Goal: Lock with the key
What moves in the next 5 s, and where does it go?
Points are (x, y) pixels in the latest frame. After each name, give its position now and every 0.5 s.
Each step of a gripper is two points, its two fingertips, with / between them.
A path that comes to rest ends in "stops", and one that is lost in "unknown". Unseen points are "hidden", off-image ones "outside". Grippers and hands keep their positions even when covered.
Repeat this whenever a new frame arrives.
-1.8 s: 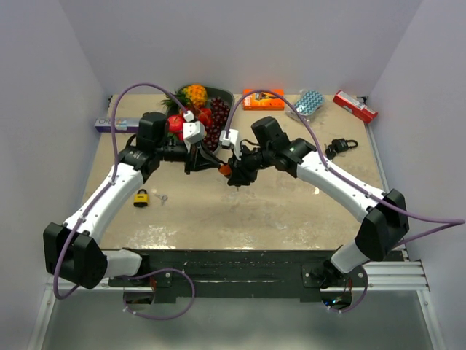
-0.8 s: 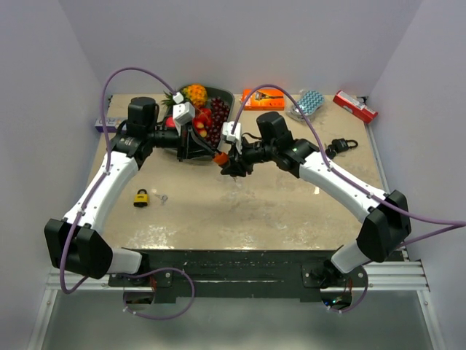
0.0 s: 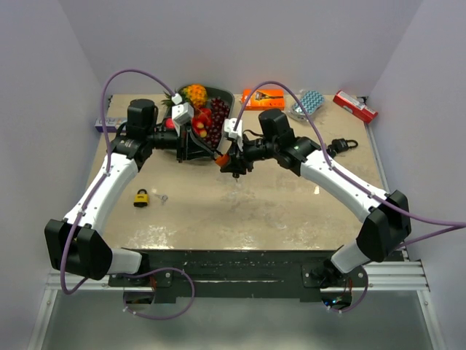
orange padlock: (221, 159) (222, 165) (224, 173) (232, 187) (227, 187) (226, 167) (227, 159) (228, 155) (226, 161) (224, 164) (222, 170)
orange padlock's black-headed keys: (235, 174) (237, 179) (238, 186) (243, 197) (238, 204) (236, 183) (238, 175) (244, 173) (244, 178) (238, 178) (236, 186)
robot's left gripper: (214, 151)/(214, 152) (219, 162)/(219, 164) (223, 173)/(224, 174) (226, 184)/(226, 185) (220, 184)/(220, 185) (216, 159)/(217, 160) (219, 152)/(219, 153) (219, 151)/(219, 152) (217, 156)/(217, 157) (218, 160)/(218, 161) (221, 171)/(221, 173)
robot's right gripper: (220, 169)/(221, 163) (221, 175)/(222, 169) (223, 182)/(224, 177) (216, 181)/(217, 176) (217, 175)/(218, 150) (233, 182)/(236, 157) (226, 173)/(229, 156) (225, 170)/(226, 164) (223, 179)/(223, 173) (221, 182)/(221, 176) (219, 192)/(219, 187)

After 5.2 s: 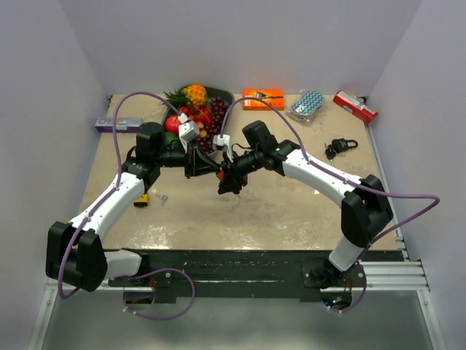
orange padlock: (221, 174) (217, 161) (215, 156) (214, 151) (211, 145) (209, 142) (208, 137) (208, 135) hidden hidden (199, 133)
orange padlock's black-headed keys: (236, 190) (231, 174) (228, 168) (228, 168) (220, 164) (216, 164) (215, 158) (216, 154) hidden hidden (207, 153)
robot's left gripper: (220, 169)/(221, 170) (210, 153)/(210, 154) (210, 150)/(210, 151) (209, 144)/(210, 146) (194, 143)/(206, 141) (193, 138)/(206, 136) (196, 137)/(209, 137) (201, 134)/(212, 133) (206, 135)/(212, 133) (199, 129)/(206, 127) (199, 130)/(206, 128)
robot's right gripper: (217, 191)/(218, 186) (219, 176)/(220, 161) (218, 170)/(221, 155) (216, 162)/(217, 157) (209, 155)/(213, 151) (206, 151)/(211, 147) (205, 145)/(210, 142) (205, 142)/(210, 139) (203, 143)/(208, 140) (196, 149)/(209, 141) (205, 148)/(210, 144)

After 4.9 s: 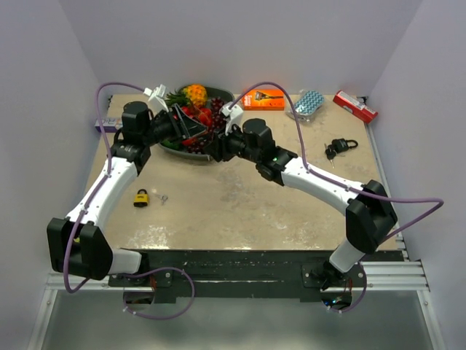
orange padlock: (199, 133) (198, 132) (192, 119) (193, 180) (192, 197) (194, 196) stops
orange padlock's black-headed keys: (208, 153) (204, 153) (217, 177) (217, 191) (218, 200) (215, 201) stops
robot's left gripper: (199, 130)/(206, 127) (198, 130)/(205, 127) (188, 118)/(196, 113) (189, 179)/(199, 178) (188, 197)/(198, 196) (191, 196)/(202, 195) (190, 196)/(203, 195) (180, 179)/(203, 177) (177, 117)/(202, 121) (172, 119)/(196, 121) (171, 119)/(194, 120)
robot's right gripper: (204, 148)/(210, 144) (204, 150)/(205, 149) (217, 174)/(217, 174) (217, 188)/(217, 188) (217, 198)/(217, 197) (213, 199)/(214, 198) (207, 197)/(213, 192) (213, 178)/(226, 169) (285, 118)/(308, 112) (332, 138)/(356, 145) (334, 131)/(354, 143)

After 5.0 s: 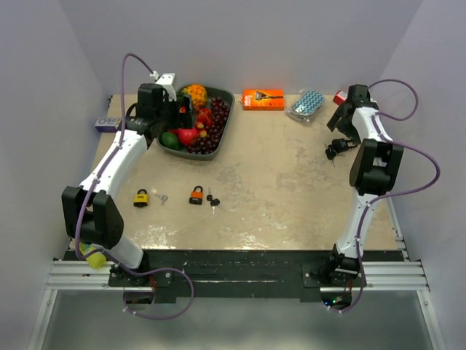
black padlock: (344, 145) (344, 145) (338, 146) (292, 164) (278, 170) (277, 170) (266, 162) (253, 149) (245, 151) (240, 153) (240, 154)
black padlock's keys: (331, 153) (331, 153) (329, 157) (304, 170) (298, 176) (298, 176) (291, 178) hidden hidden (263, 171) hidden
robot's left gripper: (171, 119)/(194, 120) (170, 121)/(194, 121) (167, 120)/(191, 120) (168, 126)/(191, 125) (165, 131)/(188, 130) (171, 133)/(193, 132) (188, 135)/(203, 145) (214, 141)/(218, 167) (223, 144)/(227, 158) (227, 148)/(229, 157) (229, 151)/(230, 155)
robot's right gripper: (334, 131)/(354, 143) (334, 137)/(353, 148) (332, 142)/(345, 149) (285, 167)/(295, 161) (279, 181)/(287, 168) (282, 180)/(287, 170) (271, 167)/(276, 156) (257, 173)/(259, 159) (253, 165)/(256, 148) (247, 163)/(250, 145) (246, 165)/(248, 147)

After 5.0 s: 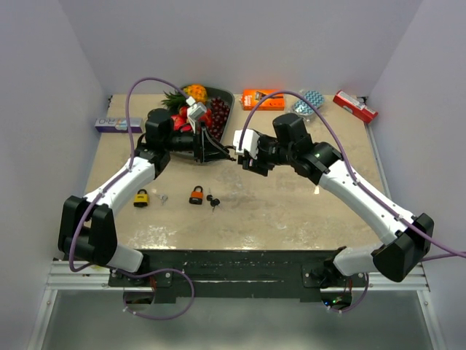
black padlock's keys: hidden hidden (261, 170) hidden (258, 158) (260, 159) (260, 161) (257, 166) (258, 173) stops
robot's left gripper: (229, 151)/(230, 155) (229, 152)/(231, 157) (230, 155)/(230, 156) (230, 150)/(230, 151) (228, 151)/(228, 152) (227, 150)/(227, 151) (227, 151)/(227, 153) (226, 153)/(226, 154) (224, 155)/(224, 158) (215, 150)/(216, 160) (219, 150)/(219, 160)
robot's right gripper: (246, 165)/(248, 147) (245, 165)/(248, 148) (246, 164)/(249, 147) (244, 165)/(253, 138) (256, 160)/(267, 136) (249, 169)/(255, 141) (243, 167)/(246, 144) (241, 163)/(242, 154) (240, 170)/(240, 161) stops

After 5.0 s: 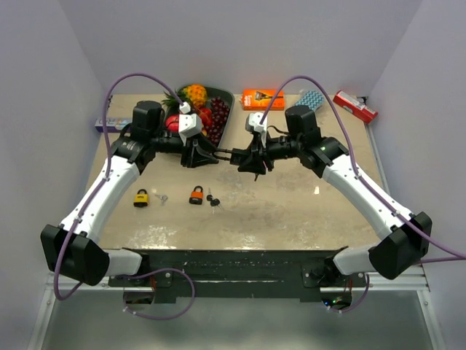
black padlock: (232, 156) (233, 156) (235, 155) (238, 159) (241, 162) (239, 160) (241, 154) (240, 153) (238, 155) stops
black padlock's keys: (257, 172) (256, 171) (257, 169) (259, 172) (261, 176) (260, 175) (259, 167) (256, 163) (256, 165) (256, 172) (256, 175)
robot's left gripper: (218, 150)/(219, 160) (221, 156)/(221, 158) (227, 156)/(228, 158) (231, 159)/(231, 160) (235, 166)/(235, 167) (230, 161)/(230, 162) (233, 153)/(233, 154) (229, 151)/(229, 153) (228, 153)/(228, 155) stops
robot's right gripper: (238, 168)/(239, 160) (238, 168)/(239, 159) (239, 166)/(240, 158) (238, 167)/(239, 160) (236, 174)/(237, 166) (236, 172)/(237, 164) (240, 167)/(241, 159) (246, 178)/(249, 157) (245, 175)/(248, 155) (244, 169)/(245, 160) (242, 168)/(243, 161)

